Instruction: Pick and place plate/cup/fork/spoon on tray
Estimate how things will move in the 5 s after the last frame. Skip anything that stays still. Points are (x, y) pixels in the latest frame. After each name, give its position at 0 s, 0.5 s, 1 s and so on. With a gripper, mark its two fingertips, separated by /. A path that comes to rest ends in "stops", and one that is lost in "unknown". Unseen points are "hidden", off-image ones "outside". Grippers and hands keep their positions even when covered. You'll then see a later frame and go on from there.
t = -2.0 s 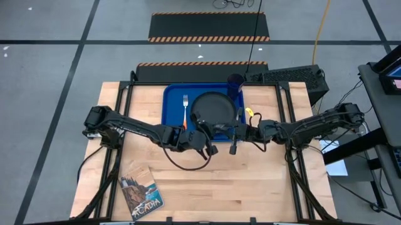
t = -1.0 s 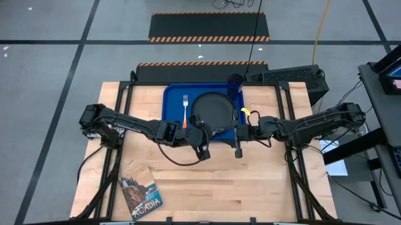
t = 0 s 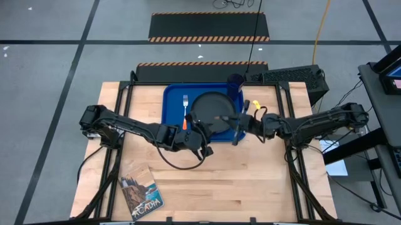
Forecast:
spoon with orange handle: (224, 118) (226, 110) (226, 109) (227, 109) (226, 109) (217, 107) (202, 103) (189, 102) (178, 108) stops
robot's left gripper: (213, 124)/(216, 130) (219, 113)/(225, 121) (216, 104)/(223, 111) (219, 105)/(222, 108) (221, 107)/(223, 110) (218, 107)/(220, 110) (200, 106)/(203, 108) (185, 109)/(187, 111) (175, 119)/(177, 120) stops
robot's right gripper: (219, 116)/(219, 116) (226, 107)/(226, 107) (226, 107)/(226, 107) (225, 108)/(225, 108) (225, 108)/(225, 108) (224, 112)/(227, 107) (238, 106)/(244, 98) (234, 126)/(235, 117) (233, 136)/(233, 127) stops

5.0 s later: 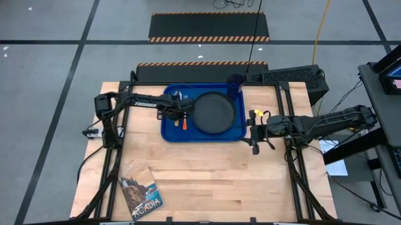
robot's left gripper: (176, 117)/(178, 117) (175, 119)/(177, 119) (175, 119)/(178, 119) (175, 119)/(178, 119) (173, 118)/(179, 118) (181, 104)/(187, 107) (180, 105)/(183, 111) (180, 118)/(181, 118) (176, 127)/(176, 127) stops
robot's right gripper: (234, 137)/(234, 128) (235, 140)/(234, 131) (235, 140)/(235, 131) (235, 140)/(235, 131) (236, 140)/(235, 131) (235, 138)/(234, 129) (233, 130)/(233, 125) (233, 133)/(233, 133) (235, 137)/(235, 137) (241, 137)/(241, 137) (246, 137)/(246, 137)

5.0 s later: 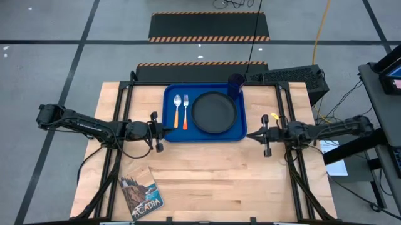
robot's left gripper: (175, 130)/(175, 130) (175, 130)/(175, 130) (176, 131)/(176, 131) (176, 131)/(176, 131) (176, 130)/(176, 131) (174, 129)/(174, 129) (167, 128)/(167, 128) (164, 129)/(164, 130) (160, 127)/(160, 127) (157, 131)/(157, 131) (158, 131)/(158, 132)
robot's right gripper: (246, 137)/(246, 137) (252, 134)/(252, 134) (252, 129)/(252, 129) (251, 129)/(251, 129) (251, 133)/(251, 133) stops

